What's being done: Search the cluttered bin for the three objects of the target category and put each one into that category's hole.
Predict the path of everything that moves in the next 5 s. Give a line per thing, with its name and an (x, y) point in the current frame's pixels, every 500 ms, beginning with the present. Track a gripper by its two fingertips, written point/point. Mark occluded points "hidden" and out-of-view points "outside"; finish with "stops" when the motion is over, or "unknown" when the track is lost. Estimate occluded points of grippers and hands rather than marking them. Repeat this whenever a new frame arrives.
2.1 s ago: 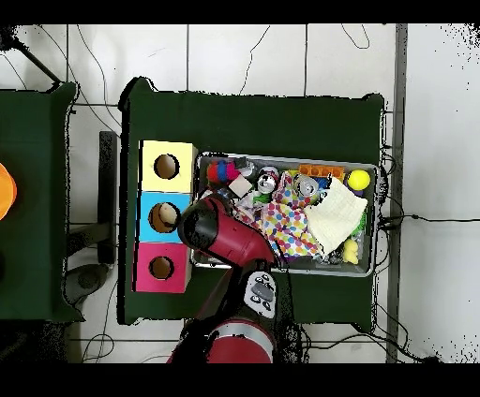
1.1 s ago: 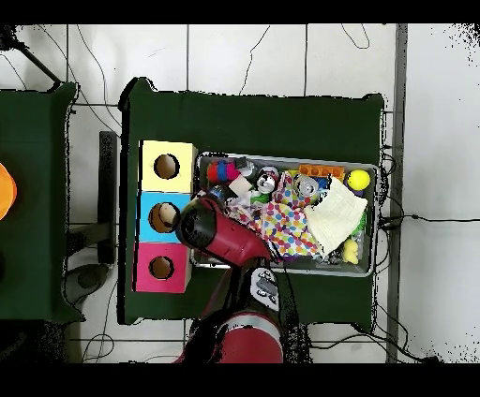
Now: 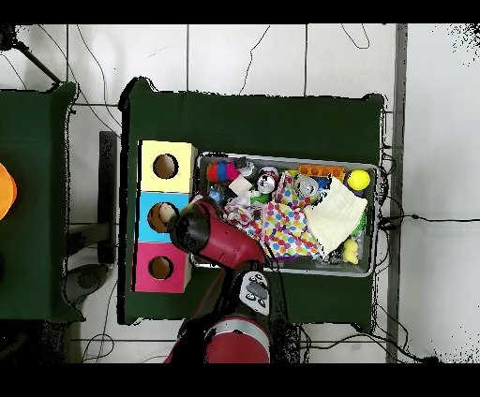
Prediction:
crushed plastic bottle with blue cap: (217, 201) (217, 201) (217, 201) (217, 201) (217, 201) (216, 200) (203, 201) (197, 201) (188, 201) (174, 211) (183, 210)
gripper: (212, 197)/(224, 205) (213, 197)/(224, 205) (213, 197)/(224, 205) (215, 199)/(223, 205) (215, 199)/(223, 204) (215, 198)/(223, 203) (200, 201)/(210, 206) (197, 201)/(207, 207) (188, 202)/(199, 208) (169, 217)/(180, 222) (184, 213)/(194, 218)

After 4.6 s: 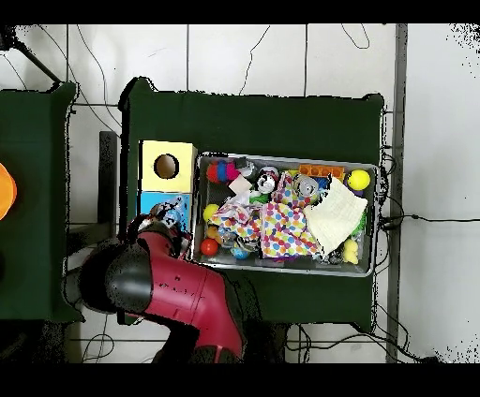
crushed plastic bottle with blue cap: (173, 213) (187, 209) (187, 211) (171, 219) (166, 221) (167, 222) (166, 221) (165, 220) (165, 219) (169, 219) (169, 219)
gripper: (171, 218)/(181, 223) (187, 213)/(197, 218) (187, 217)/(197, 222) (172, 221)/(182, 225) (165, 224)/(174, 229) (166, 225)/(175, 230) (167, 223)/(176, 228) (164, 221)/(178, 228) (162, 218)/(176, 225) (159, 211)/(173, 219) (156, 205)/(172, 213)

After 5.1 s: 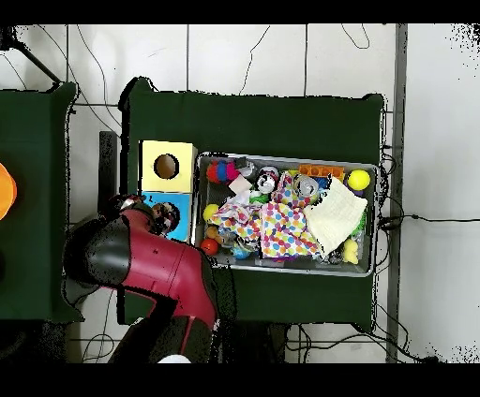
gripper: (155, 198)/(171, 206) (169, 179)/(185, 189) (188, 174)/(203, 184) (201, 168)/(215, 178) (224, 157)/(238, 168) (242, 169)/(254, 180) (228, 191)/(241, 200) (225, 201)/(237, 209) (225, 207)/(237, 215) (221, 212)/(233, 219) (227, 218)/(234, 223)

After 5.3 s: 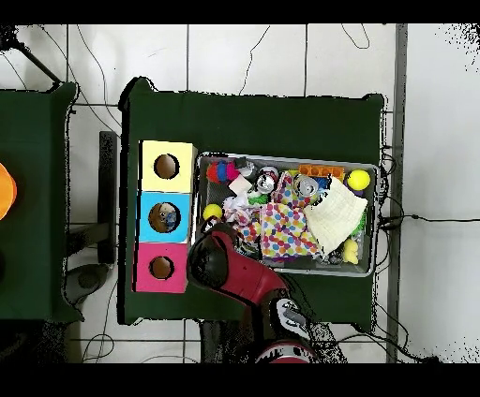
polka-dot cloth: (273, 220) (274, 220) (281, 216) (285, 212) (286, 212) (285, 212) stops
gripper: (231, 221)/(231, 221) (232, 219)/(232, 219) (244, 204)/(244, 204) (260, 188)/(260, 188) (267, 182)/(267, 182) (265, 179)/(265, 179) (262, 177)/(264, 179) (254, 173)/(267, 181) (248, 174)/(261, 182) (231, 182)/(246, 189) (236, 186)/(250, 193)

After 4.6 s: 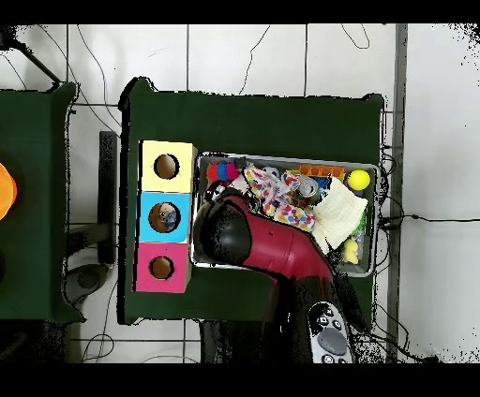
gripper: (231, 183)/(246, 190) (240, 190)/(254, 197) (244, 211)/(257, 218) (234, 225)/(248, 231) (227, 233)/(240, 239) (238, 233)/(250, 240) (234, 234)/(246, 240) (229, 228)/(242, 234) (228, 221)/(241, 228) (221, 224)/(234, 231) (212, 228)/(225, 235)

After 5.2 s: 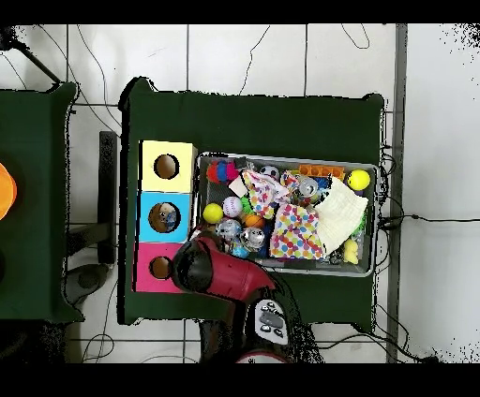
white baseball: (233, 207) (233, 207) (233, 207) (233, 207) (233, 207) (231, 204) (229, 202) (229, 202) (229, 201) stops
gripper: (211, 229)/(224, 235) (218, 224)/(231, 230) (227, 213)/(240, 220) (238, 209)/(251, 216) (242, 209)/(254, 217) (236, 209)/(247, 216) (227, 207)/(239, 214) (225, 211)/(237, 218) (227, 210)/(239, 217) (224, 214)/(236, 221) (223, 216)/(236, 223)

